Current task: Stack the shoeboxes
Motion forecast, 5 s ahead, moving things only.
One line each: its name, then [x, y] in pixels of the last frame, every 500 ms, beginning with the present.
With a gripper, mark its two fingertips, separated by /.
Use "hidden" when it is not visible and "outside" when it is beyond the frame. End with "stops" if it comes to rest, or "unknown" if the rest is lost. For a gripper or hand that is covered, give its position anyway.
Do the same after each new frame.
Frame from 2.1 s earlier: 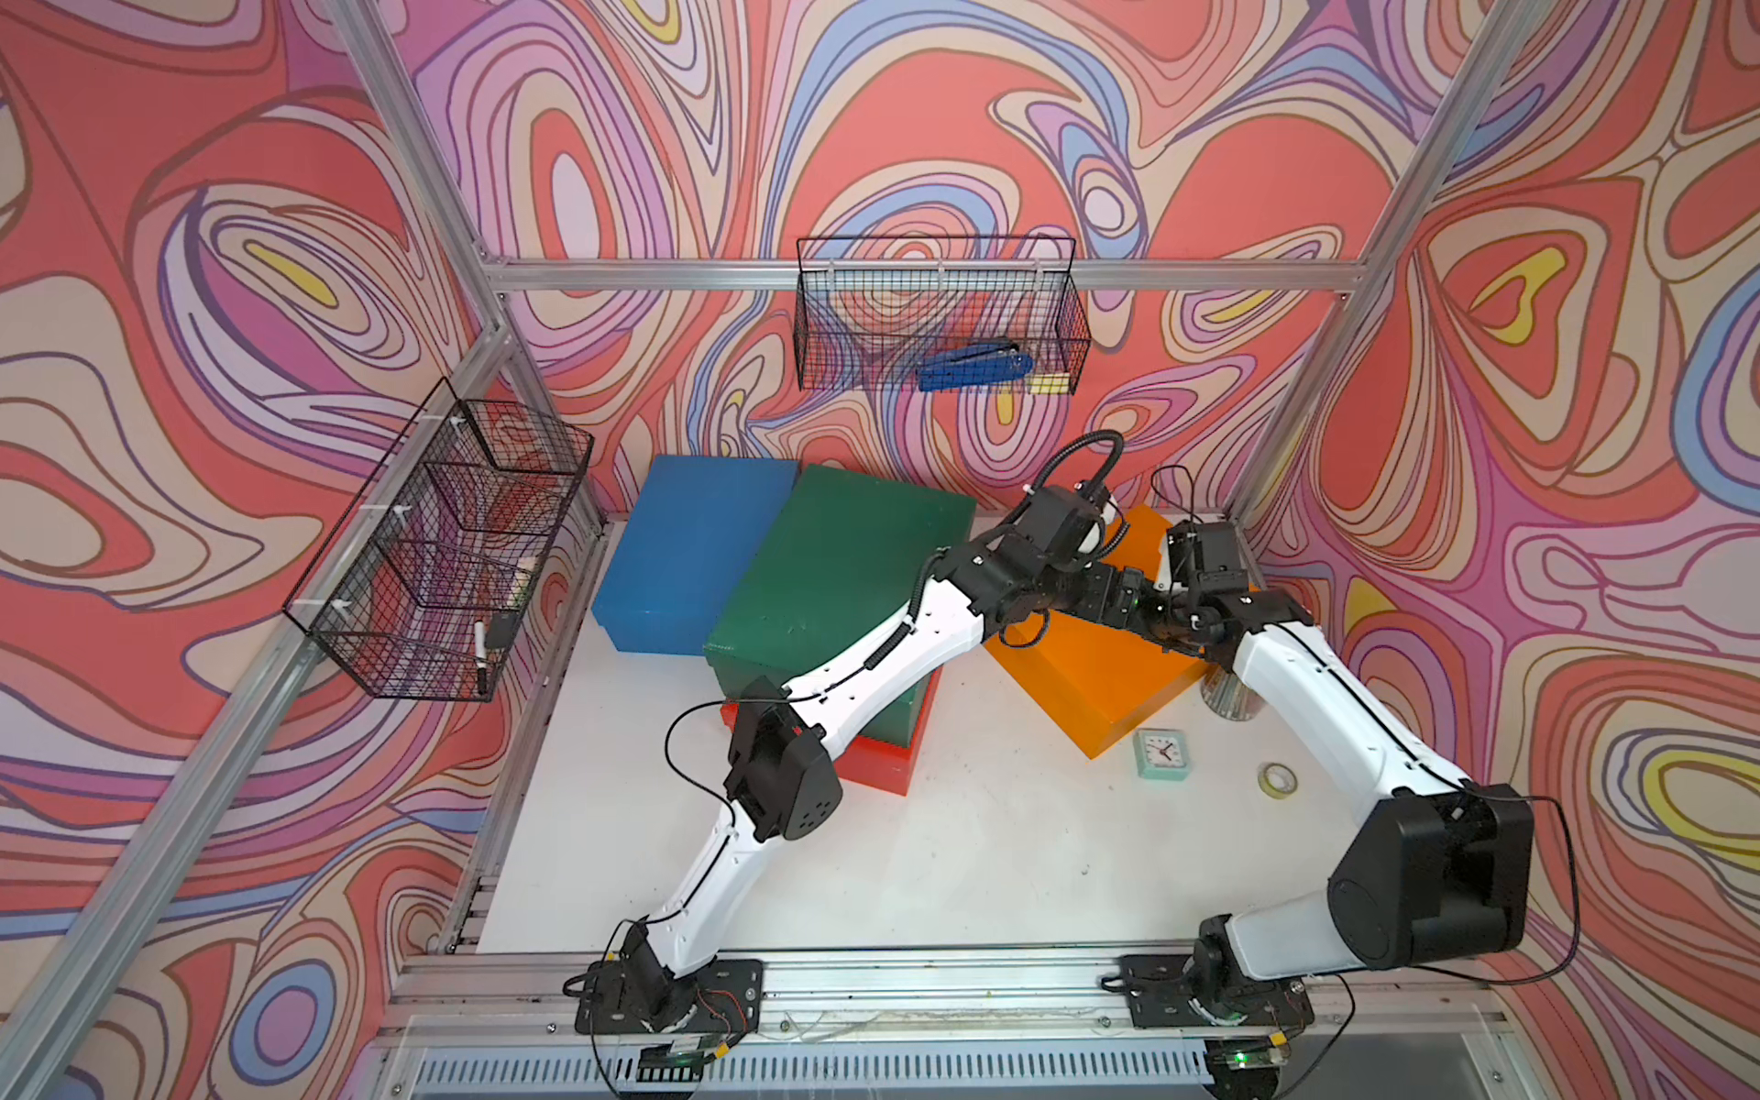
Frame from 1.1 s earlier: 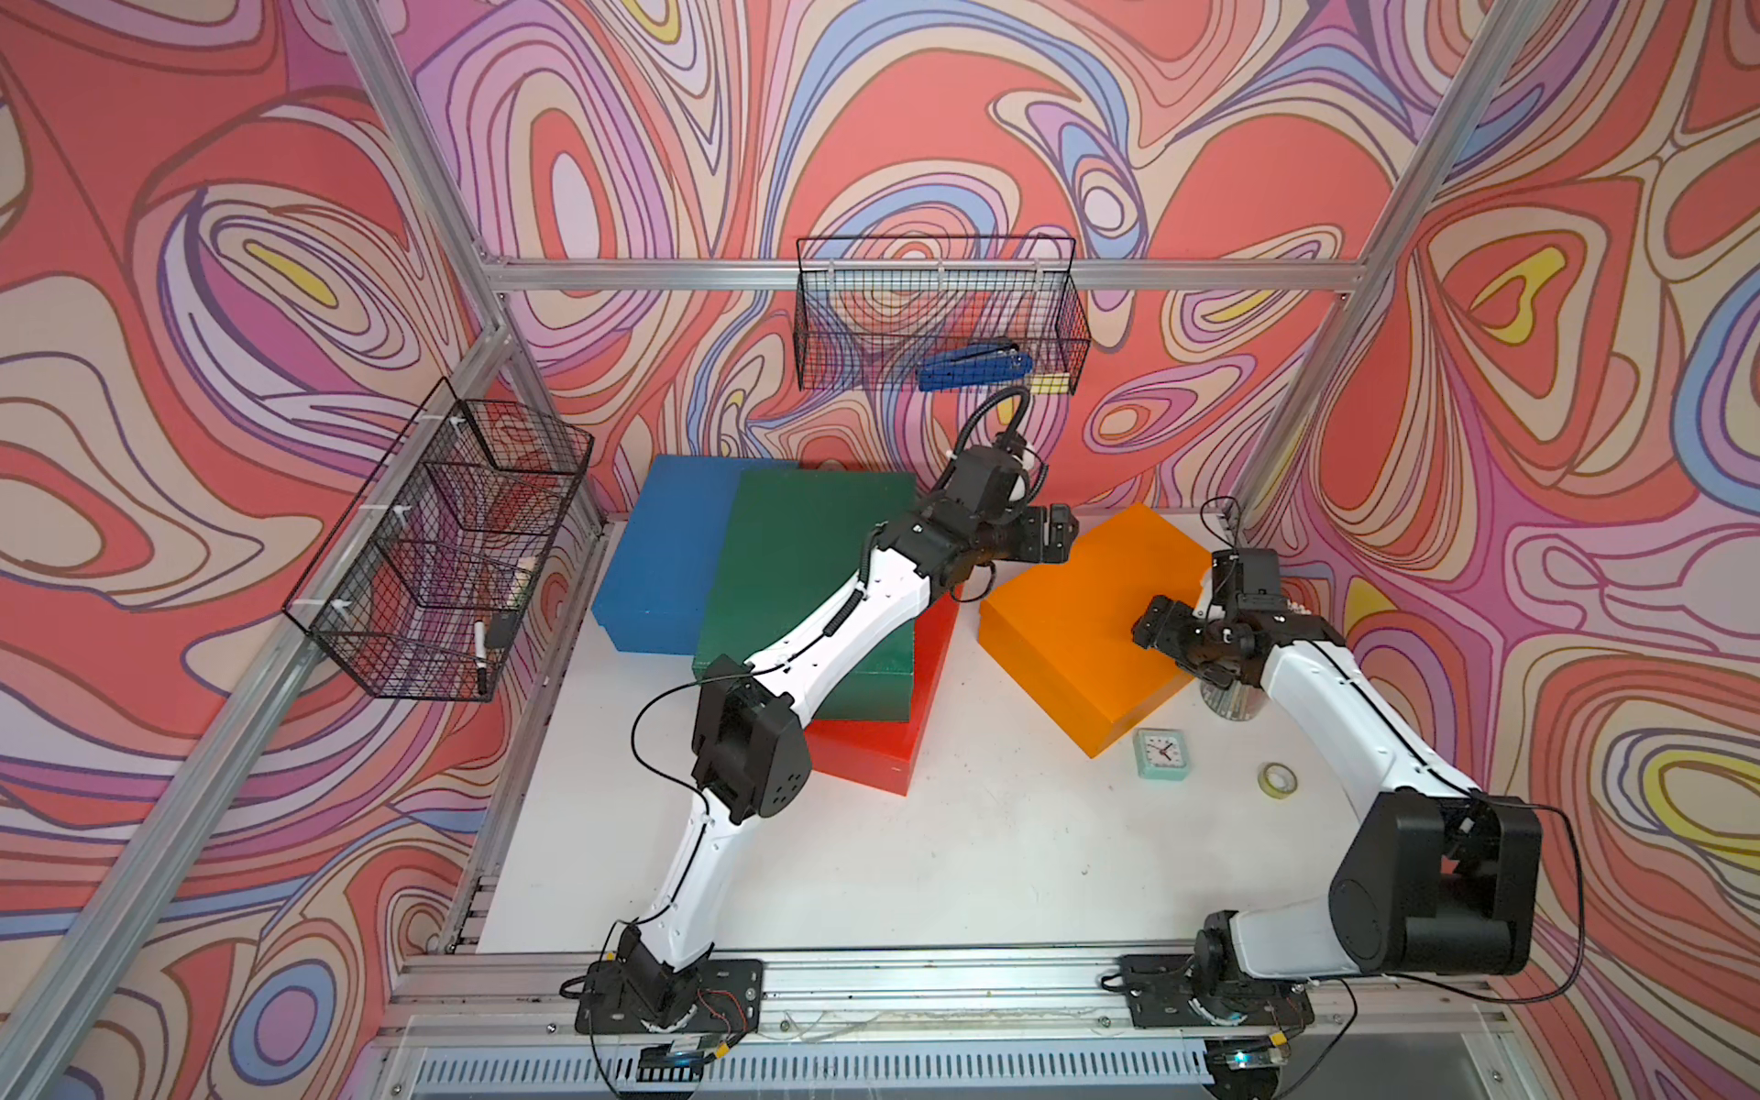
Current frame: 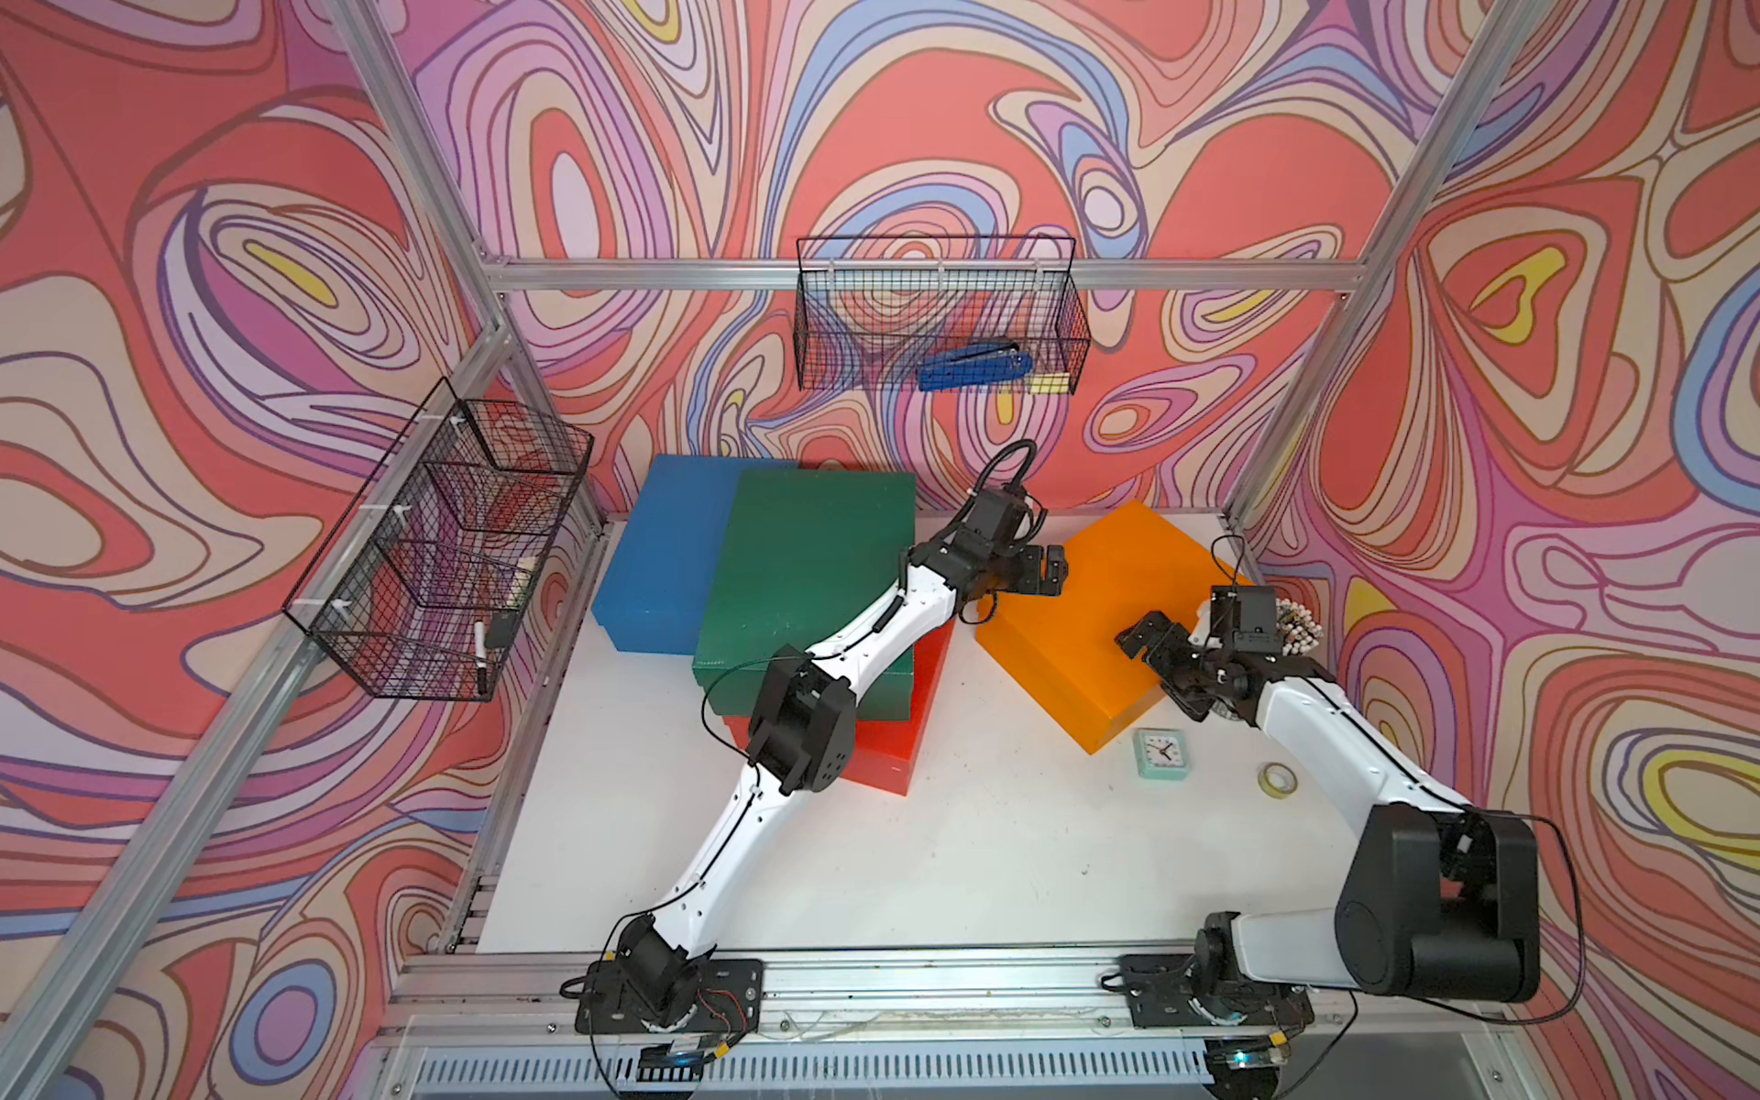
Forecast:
orange shoebox: [1105, 624] [1101, 613] [1092, 613] [1086, 608] [1086, 605] [1087, 598] [1092, 575] [1101, 558] [1112, 559] [1114, 575] [1053, 533]
robot's left gripper: [1011, 565]/[1068, 568] [1010, 568]/[1059, 566] [995, 598]/[1044, 594] [996, 600]/[1052, 596] [996, 598]/[1044, 591] [1000, 595]/[1045, 586] [1001, 562]/[1048, 552] [1006, 531]/[1059, 524] [1007, 542]/[1067, 541] [998, 570]/[1065, 575] [931, 559]/[1004, 562]
robot's right gripper: [1121, 639]/[1166, 684] [1115, 631]/[1154, 674] [1114, 628]/[1157, 670] [1110, 624]/[1153, 663] [1110, 615]/[1146, 650] [1112, 619]/[1146, 650] [1121, 598]/[1155, 627] [1128, 593]/[1158, 621] [1149, 604]/[1178, 630] [1158, 627]/[1183, 651] [1105, 595]/[1127, 613]

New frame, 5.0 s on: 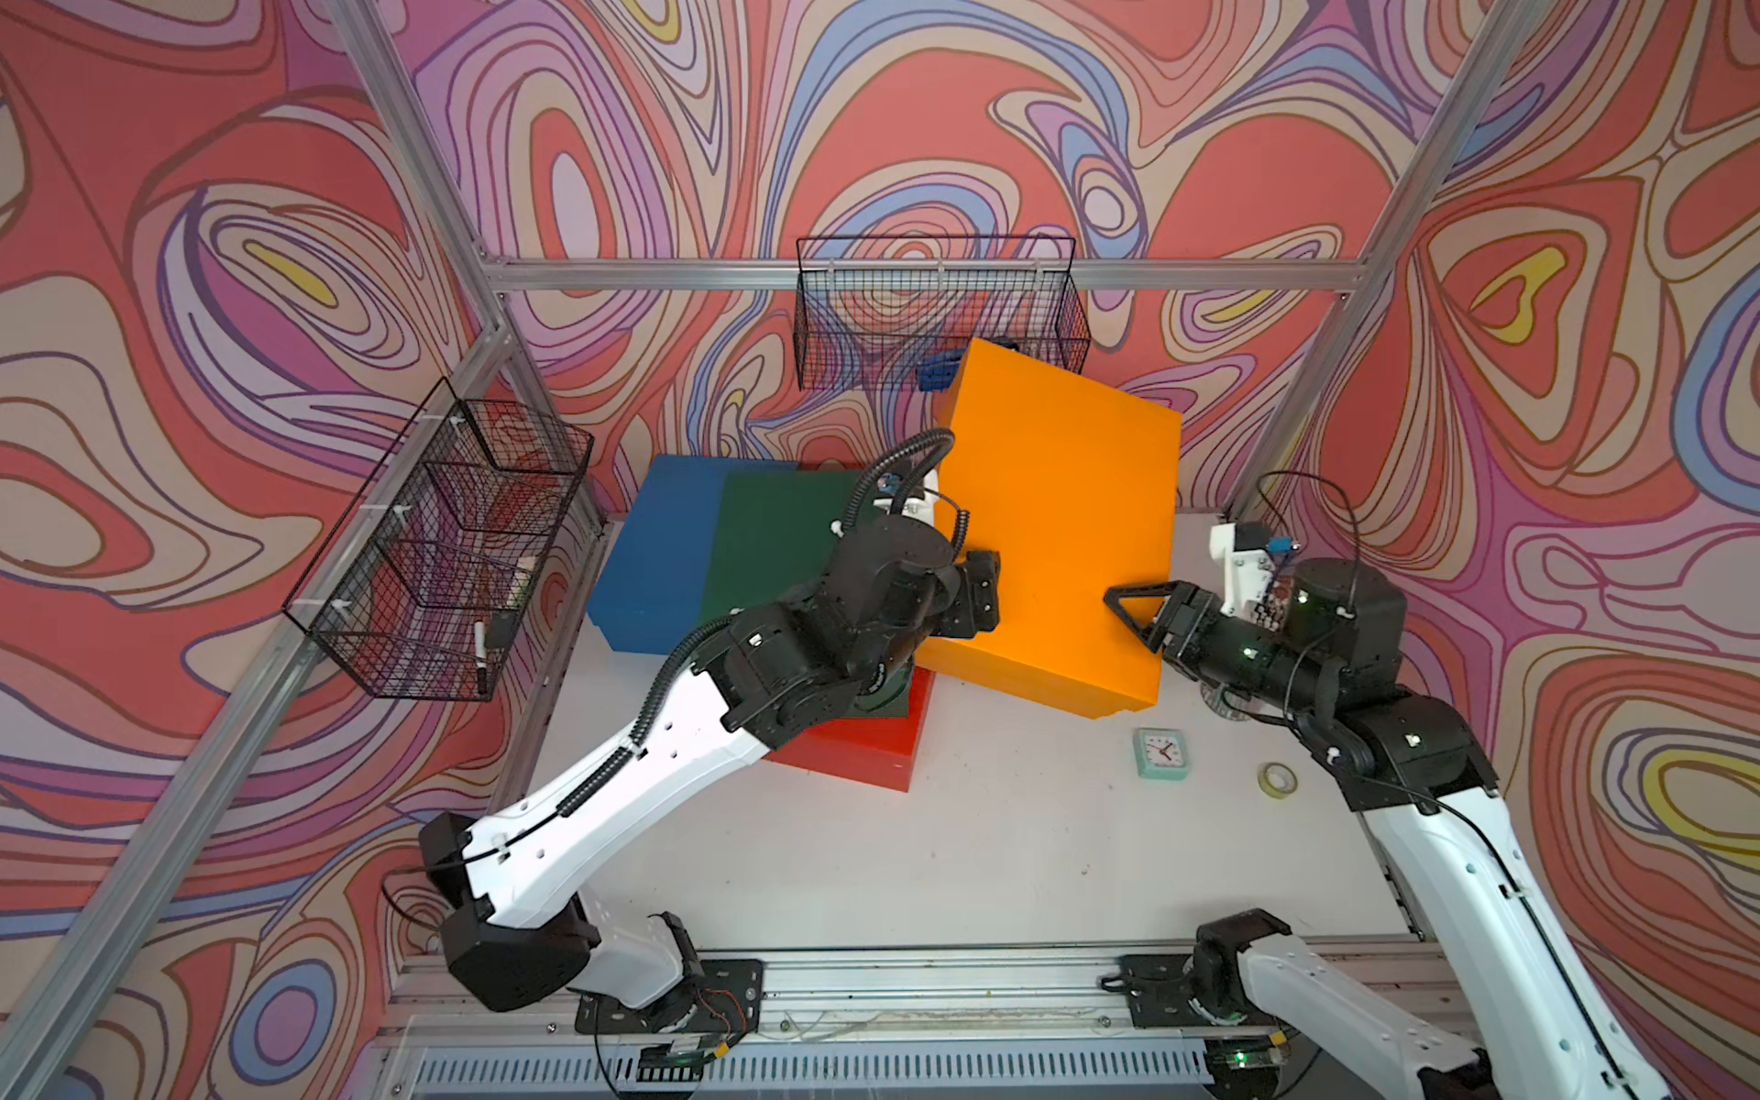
orange shoebox: [1053, 533] [910, 509] [825, 520] [828, 547] [811, 536] [806, 536] [818, 535] [829, 534] [839, 533] [837, 547] [821, 565]
green shoebox: [806, 591] [806, 591] [806, 591] [806, 594] [806, 594] [806, 594] [816, 593] [825, 592] [833, 591] [833, 602] [824, 623]
robot's left gripper: [931, 559]/[1004, 562] [813, 568]/[895, 566] [732, 587]/[813, 573] [710, 582]/[792, 558] [688, 551]/[759, 515] [635, 546]/[679, 510] [668, 584]/[668, 584] [692, 608]/[693, 607] [733, 595]/[734, 594] [732, 612]/[732, 611] [720, 645]/[720, 644]
robot's right gripper: [1105, 595]/[1127, 613] [989, 557]/[1013, 569] [917, 536]/[941, 546] [894, 533]/[931, 544] [875, 524]/[916, 533] [952, 502]/[981, 513] [999, 565]/[1000, 565] [985, 608]/[985, 608] [974, 603]/[974, 603] [954, 613]/[954, 613] [962, 625]/[962, 625]

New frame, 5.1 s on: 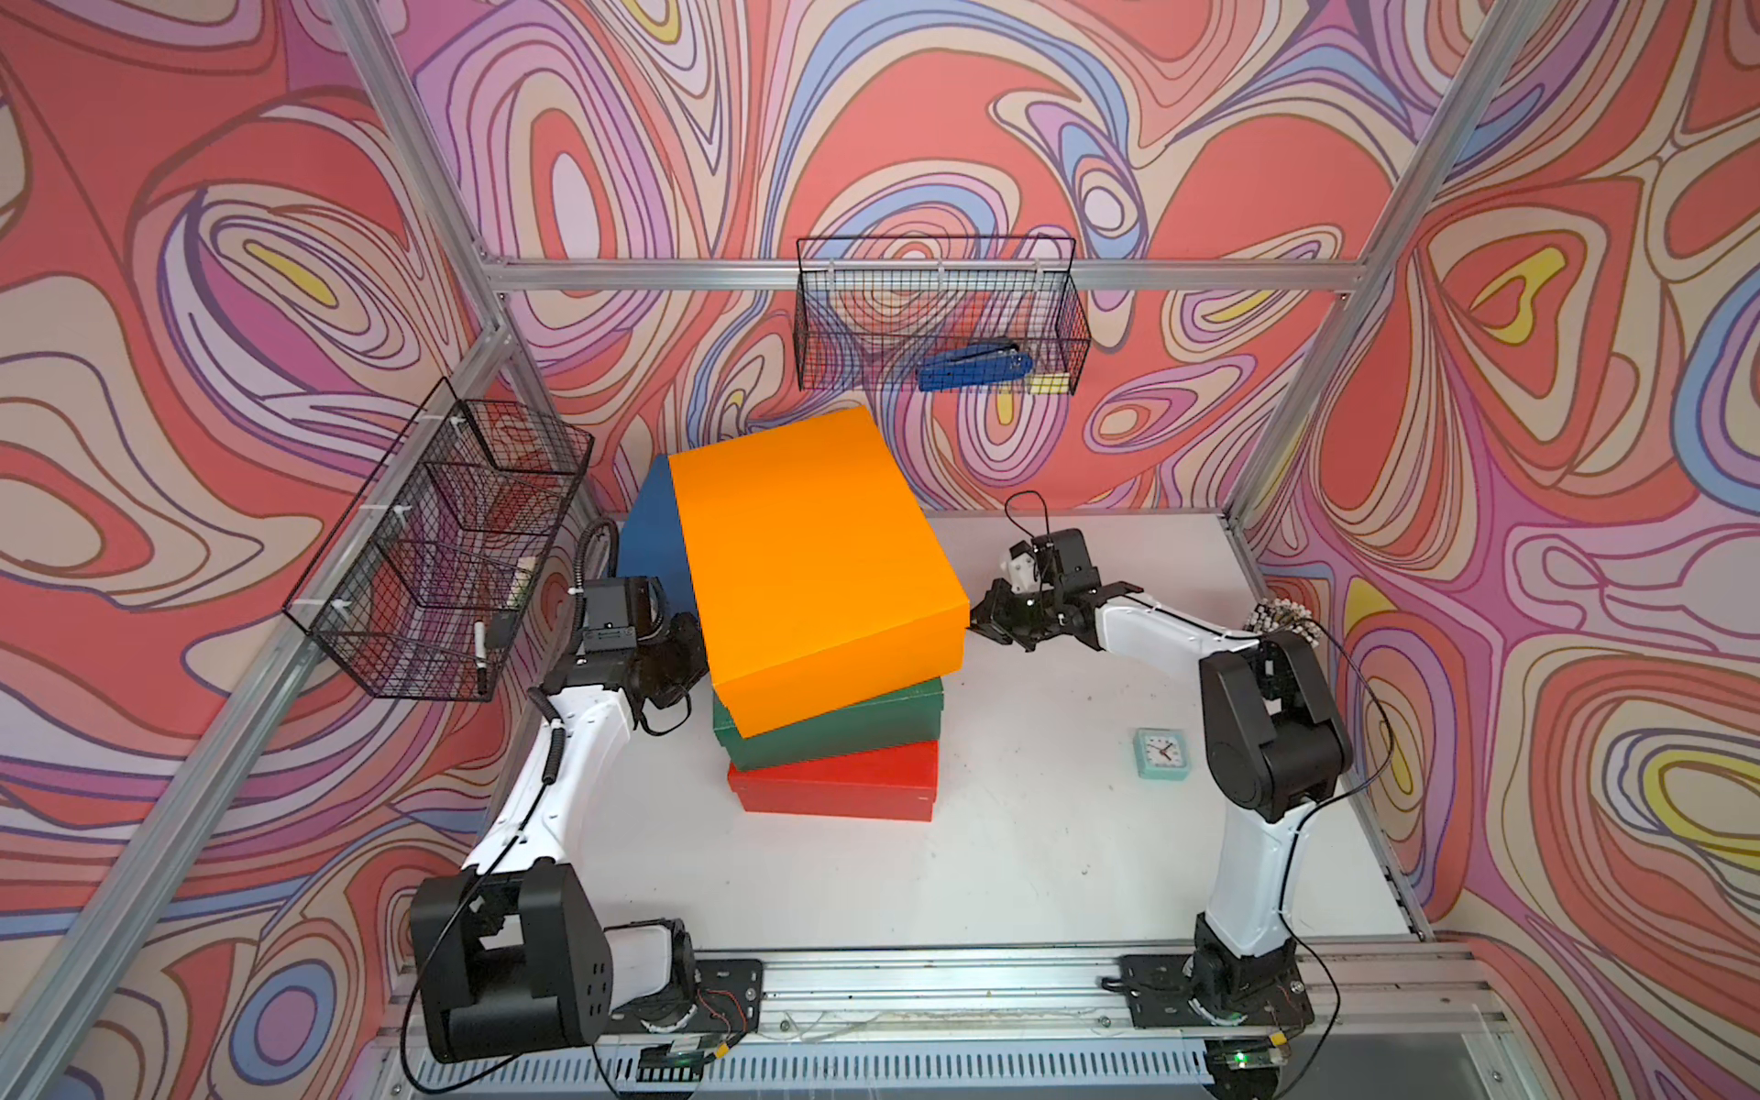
orange shoebox: [817, 569] [797, 566] [826, 567] [829, 569] [831, 569] [839, 569] [881, 563] [919, 558] stops
green shoebox: [822, 627] [813, 624] [834, 625] [838, 626] [839, 627] [848, 627] [887, 620] [917, 615] stops
red shoebox: [841, 693] [845, 692] [850, 691] [852, 692] [853, 693] [853, 693] [879, 689] [905, 681] stops
robot's left gripper: [708, 653]/[709, 652] [694, 661]/[694, 660] [718, 654]/[722, 650] [711, 637]/[716, 633] [692, 678]/[693, 677] [738, 696]/[738, 696] [783, 685]/[783, 684] [811, 664]/[811, 664] [788, 650]/[791, 648] stops
robot's right gripper: [963, 622]/[963, 622] [962, 626]/[962, 626] [961, 621]/[961, 621] [961, 621]/[961, 621] [961, 621]/[961, 621] [956, 621]/[956, 621] [962, 639]/[962, 639] [998, 635]/[998, 635] [1005, 648]/[1005, 648] stops

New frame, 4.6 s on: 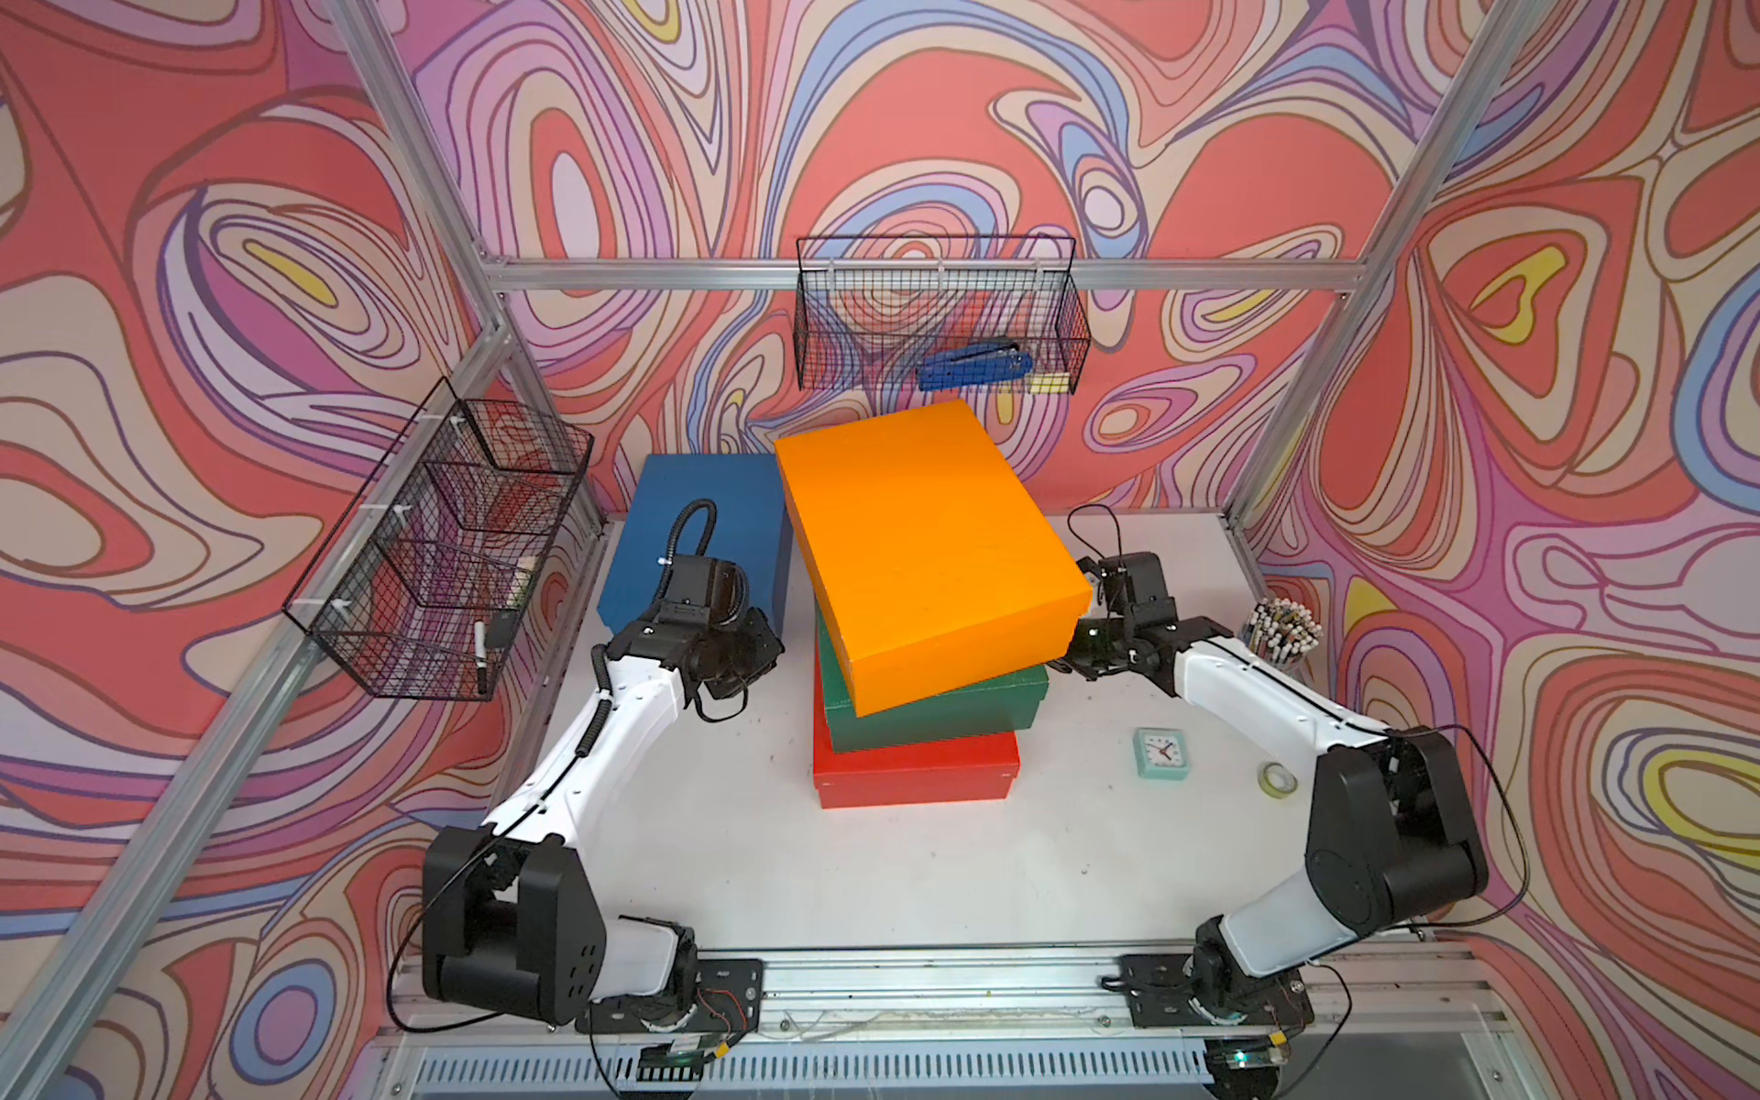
orange shoebox: [927, 558] [910, 564] [912, 568] [915, 578] [915, 583] [920, 590] stops
robot's left gripper: [772, 654]/[774, 653] [784, 661]/[786, 659] [800, 675]/[803, 673] [799, 686]/[802, 684] [792, 701]/[795, 699] [798, 711]/[802, 709] [795, 710]/[796, 709] [806, 720]/[807, 720] stops
robot's right gripper: [1017, 643]/[1017, 644] [1008, 652]/[1008, 652] [1013, 663]/[1013, 663] [1017, 681]/[1017, 681] [1012, 687]/[1012, 687] [1018, 694]/[1018, 695] [1018, 693]/[1018, 693] [1016, 686]/[1016, 686] [1023, 686]/[1023, 687] [1022, 699]/[1023, 699] [1022, 706]/[1022, 706]

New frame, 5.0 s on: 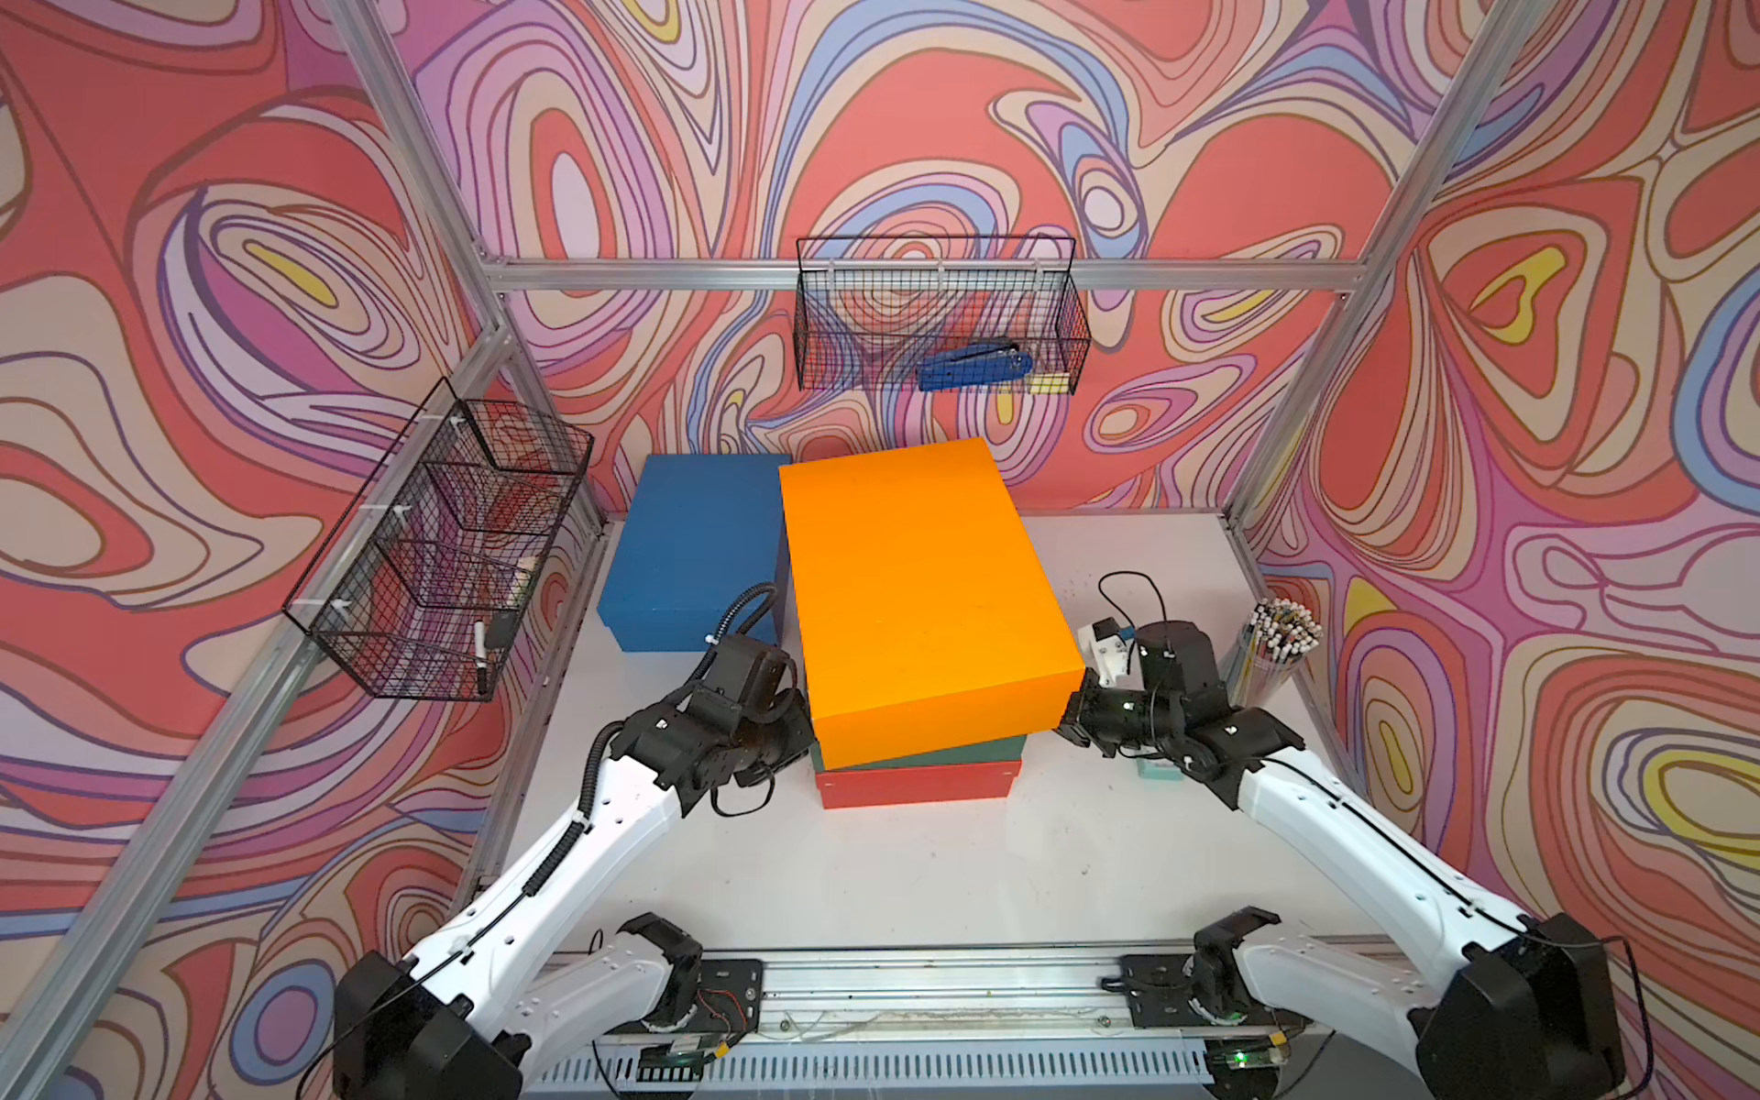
robot's left gripper: [806, 733]/[807, 733] [773, 720]/[774, 719] [769, 628]/[771, 627] [803, 602]/[805, 601] [790, 586]/[792, 585] [774, 605]/[777, 603] [776, 616]/[779, 614] stops
robot's right gripper: [1022, 706]/[1022, 706] [1045, 700]/[1045, 700] [1058, 620]/[1059, 620] [1039, 611]/[1039, 611] [1022, 604]/[1022, 604] [1016, 606]/[1016, 606] [1023, 610]/[1023, 610] [1018, 613]/[1018, 613] [1024, 609]/[1024, 609] [1031, 606]/[1031, 606] [1039, 617]/[1039, 617]

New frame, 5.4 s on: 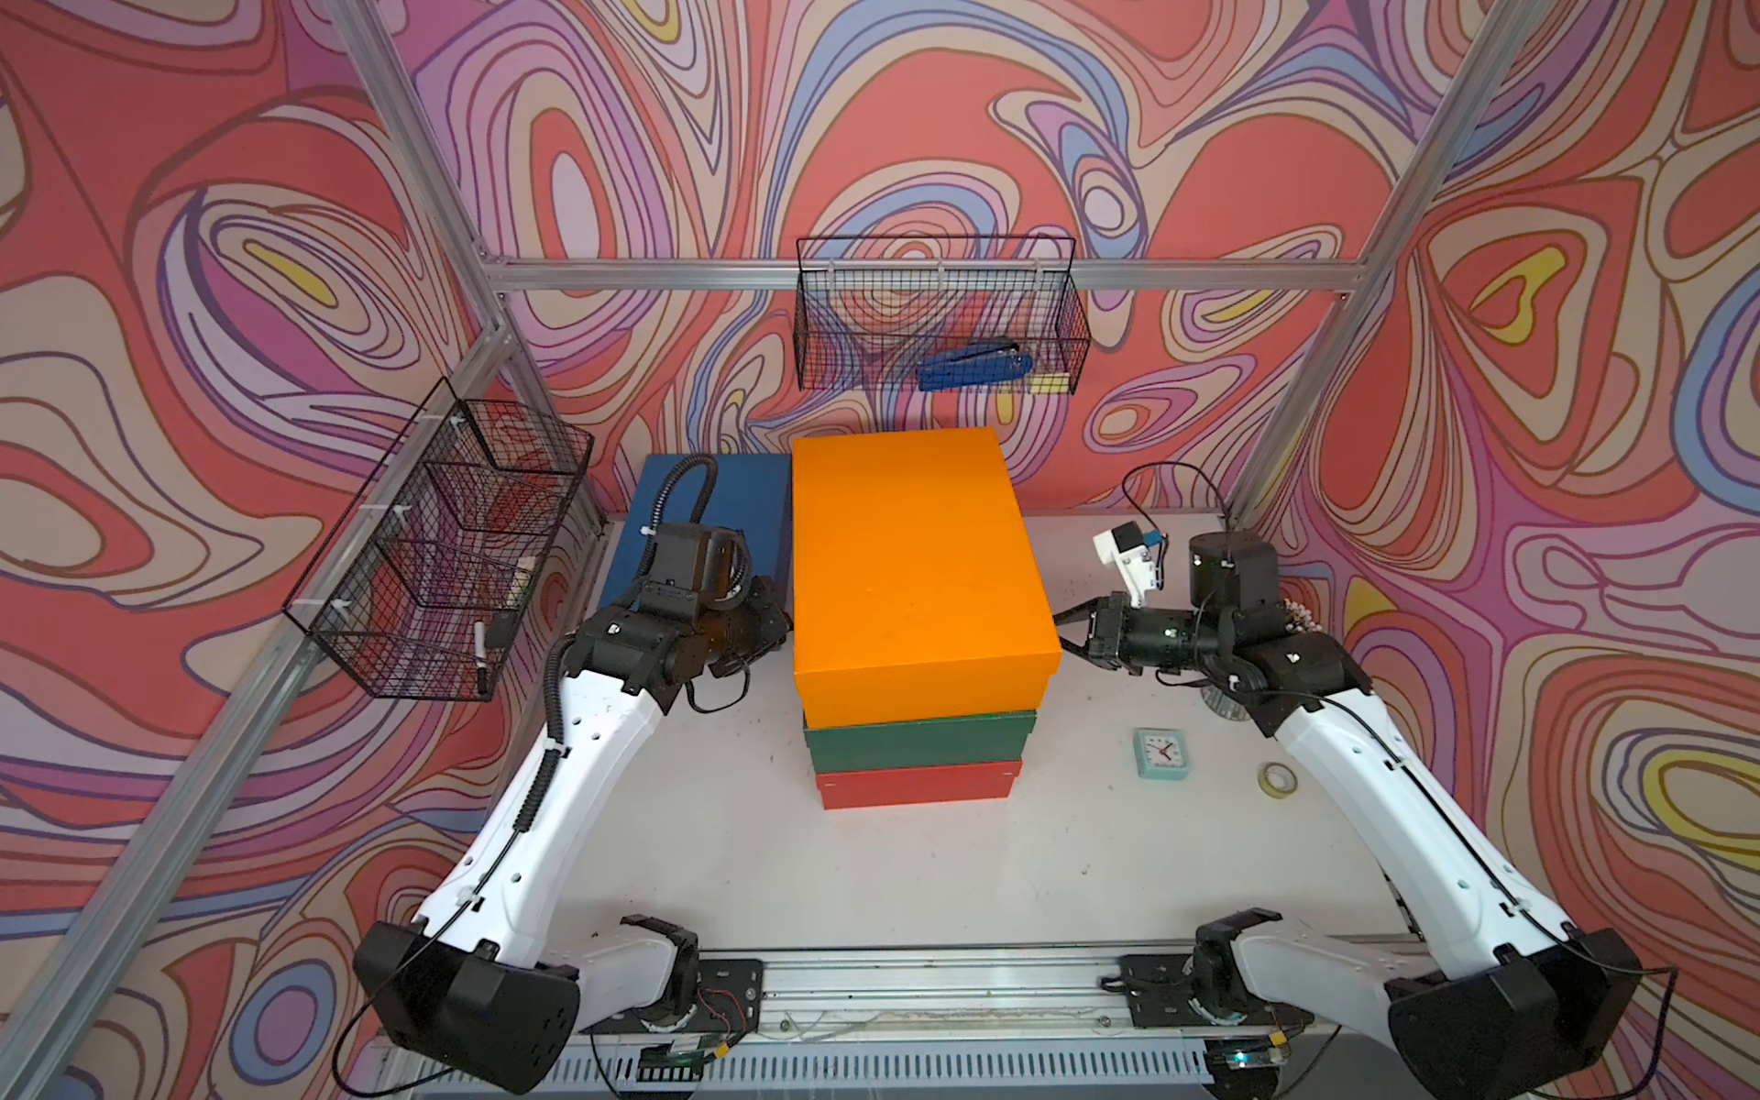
orange shoebox: [919, 580] [919, 580] [919, 580] [919, 580] [932, 580] [969, 576] [1016, 566] stops
green shoebox: [916, 635] [916, 635] [916, 635] [916, 635] [928, 635] [962, 631] [1004, 621] stops
red shoebox: [910, 679] [910, 679] [910, 679] [910, 679] [921, 678] [949, 673] [988, 664] stops
robot's left gripper: [784, 619]/[786, 618] [761, 625]/[763, 624] [753, 683]/[754, 683] [790, 709]/[790, 708] [821, 704]/[821, 704] [846, 685]/[847, 684] [902, 674]/[903, 673] [892, 643]/[892, 643] [847, 600]/[851, 597] [723, 612]/[774, 576] [663, 651]/[728, 604]
robot's right gripper: [1038, 628]/[1038, 628] [1045, 633]/[1045, 633] [1048, 645]/[1048, 645] [1028, 673]/[1028, 673] [1019, 677]/[1019, 677] [1034, 671]/[1034, 671] [1083, 660]/[1083, 660] [1096, 653]/[1096, 653] [1192, 563]/[1193, 563] [1019, 484]/[1019, 484] [779, 571]/[779, 571]

